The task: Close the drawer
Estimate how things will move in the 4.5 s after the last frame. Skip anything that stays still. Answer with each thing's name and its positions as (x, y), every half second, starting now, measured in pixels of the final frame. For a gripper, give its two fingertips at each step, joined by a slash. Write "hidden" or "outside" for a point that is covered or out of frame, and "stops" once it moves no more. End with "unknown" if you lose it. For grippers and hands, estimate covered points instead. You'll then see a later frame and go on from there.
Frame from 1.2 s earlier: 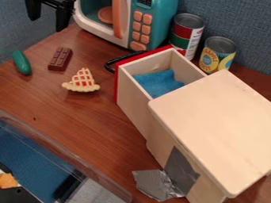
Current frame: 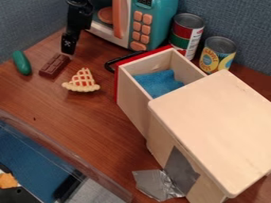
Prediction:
wooden drawer with red front: (167, 101) (167, 101) (167, 101) (171, 106) (179, 115) (185, 120) (189, 124) (197, 132) (203, 138) (204, 139)
black robot gripper: (69, 54)/(86, 29) (76, 46)/(88, 30) (88, 51)/(101, 36) (101, 65)/(116, 51) (113, 77)/(131, 63) (125, 86)/(145, 70) (132, 99)/(155, 82) (140, 110)/(164, 92) (144, 122)/(168, 102) (137, 119)/(160, 102)

